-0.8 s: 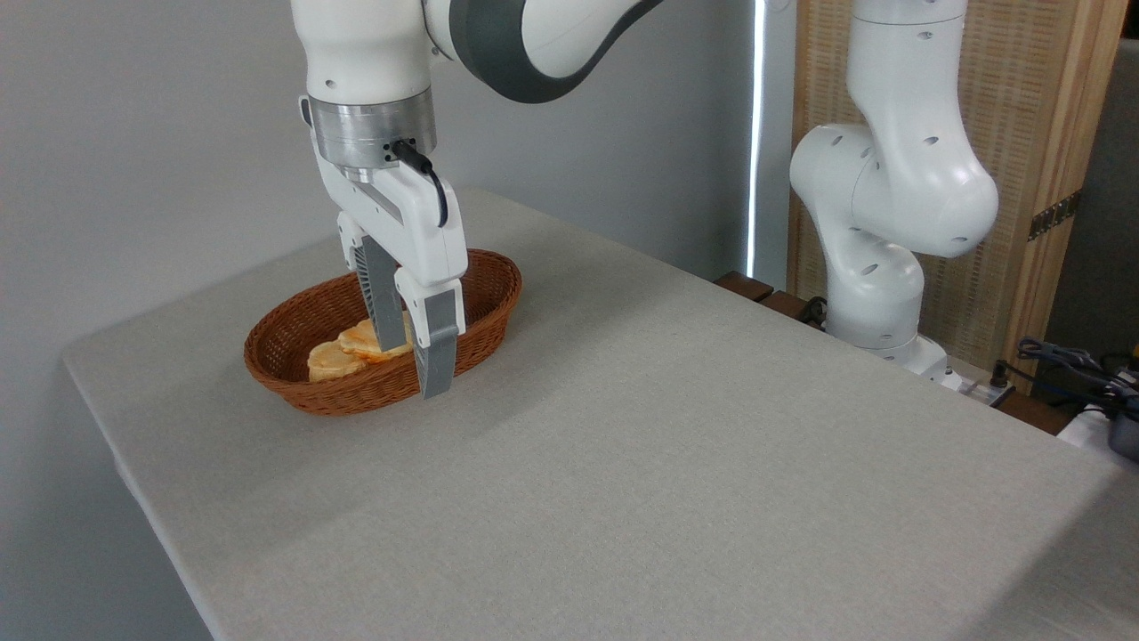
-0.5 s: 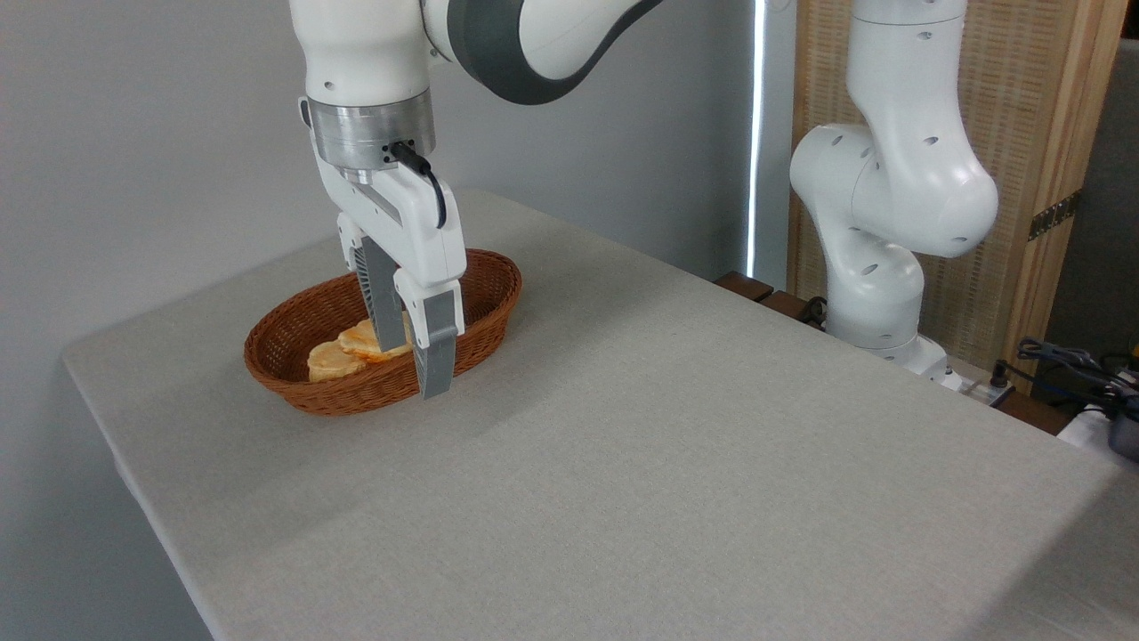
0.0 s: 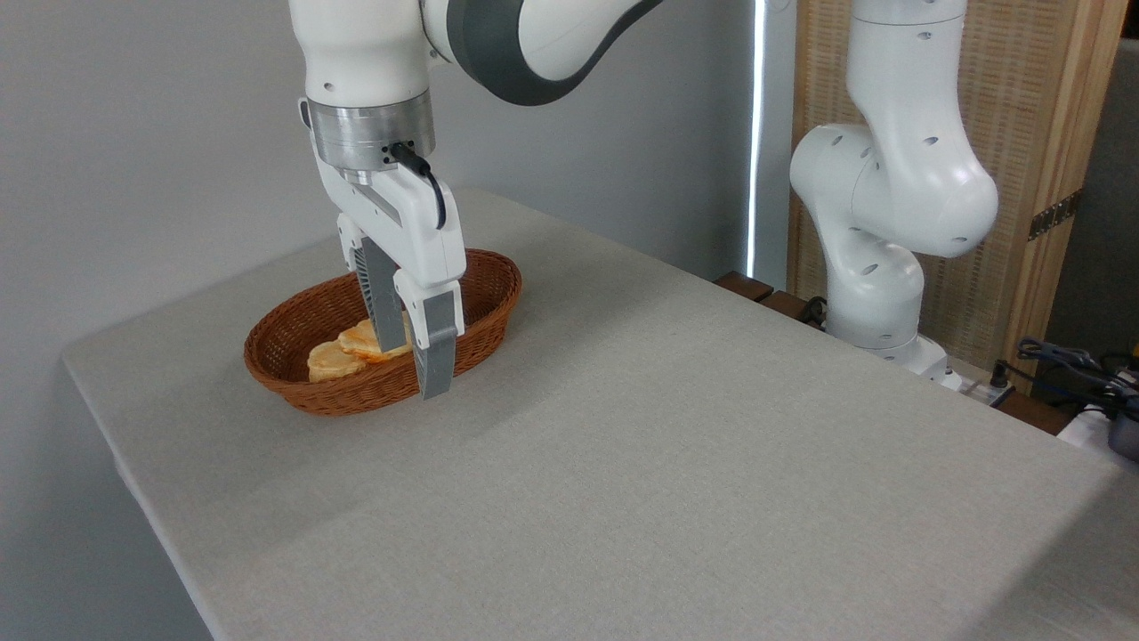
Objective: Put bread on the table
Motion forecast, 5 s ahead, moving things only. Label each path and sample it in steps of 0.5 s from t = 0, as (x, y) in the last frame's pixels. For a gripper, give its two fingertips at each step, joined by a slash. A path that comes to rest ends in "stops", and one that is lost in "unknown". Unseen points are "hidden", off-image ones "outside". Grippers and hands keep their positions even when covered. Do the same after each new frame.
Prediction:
robot gripper: (393, 349)/(434, 395) (393, 349)/(434, 395) (393, 349)/(434, 395) (384, 336)/(425, 382) (358, 316)/(395, 361) (344, 313)/(376, 357) (343, 322)/(372, 363) (343, 330)/(367, 362) (342, 328)/(362, 353) (339, 322)/(359, 347) (335, 309)/(354, 334)

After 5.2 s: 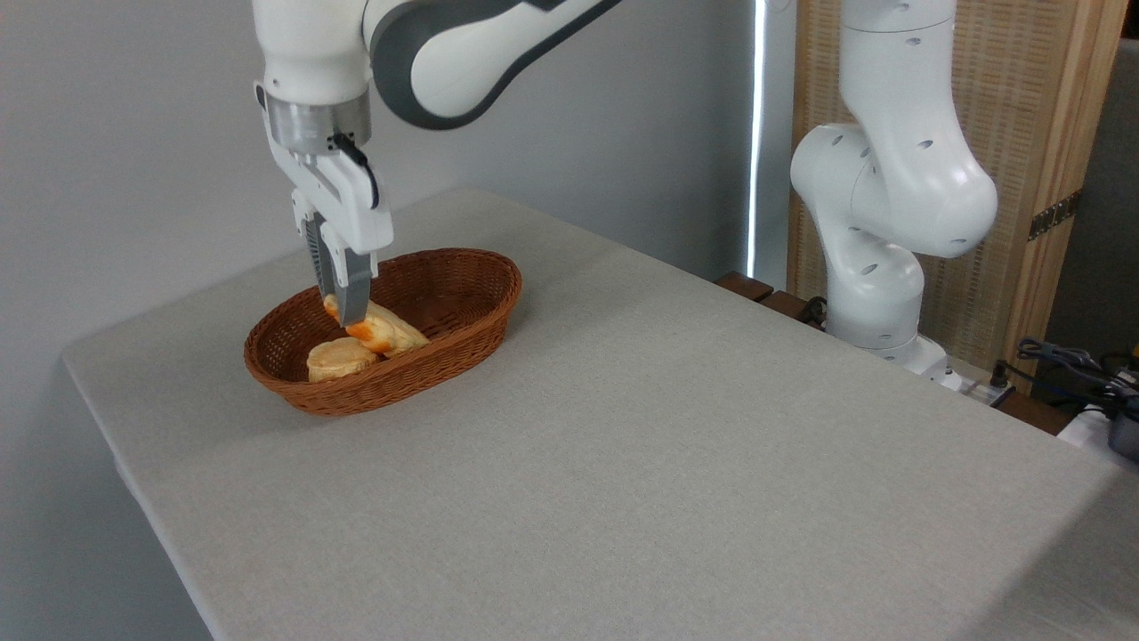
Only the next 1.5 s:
long golden bread: (376, 328) (363, 328) (363, 415) (415, 452)
robot gripper: (331, 299)/(351, 324) (336, 296)/(358, 313) (349, 292)/(376, 313) (356, 304)/(393, 329)

